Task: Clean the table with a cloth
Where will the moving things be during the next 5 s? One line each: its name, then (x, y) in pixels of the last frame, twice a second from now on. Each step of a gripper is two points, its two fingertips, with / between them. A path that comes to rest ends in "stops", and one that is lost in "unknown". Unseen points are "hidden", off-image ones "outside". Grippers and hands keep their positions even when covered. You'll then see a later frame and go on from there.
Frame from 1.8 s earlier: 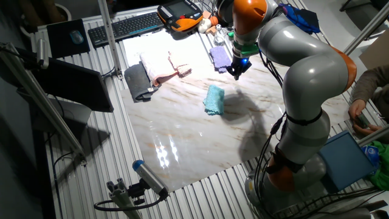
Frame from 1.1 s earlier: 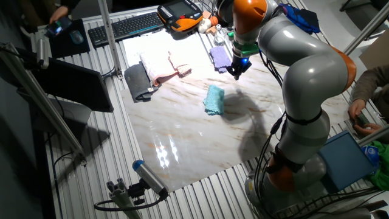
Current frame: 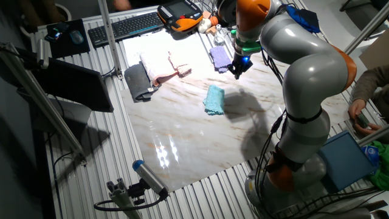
gripper: (236, 79)/(236, 79) (236, 76)/(236, 76) (236, 76)/(236, 76) (235, 76)/(235, 76) (223, 79)/(229, 79) (215, 85)/(224, 85) (212, 89)/(221, 89) (211, 92)/(220, 92) (210, 93)/(219, 94) (208, 95)/(216, 96) (210, 96)/(213, 96)

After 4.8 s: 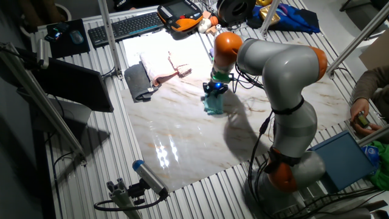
teal cloth: (213, 102) (217, 99) (221, 96) (226, 94) (233, 91) (241, 91) (246, 92) (242, 96) stops
gripper: (208, 96)/(215, 97) (211, 95)/(214, 95) (217, 91)/(219, 91) (223, 87)/(226, 87) (230, 86)/(232, 86) (238, 86)/(240, 85) (241, 88)/(243, 87) (237, 91)/(239, 91) (231, 95)/(233, 95) (237, 93)/(239, 92) (241, 92)/(243, 91)

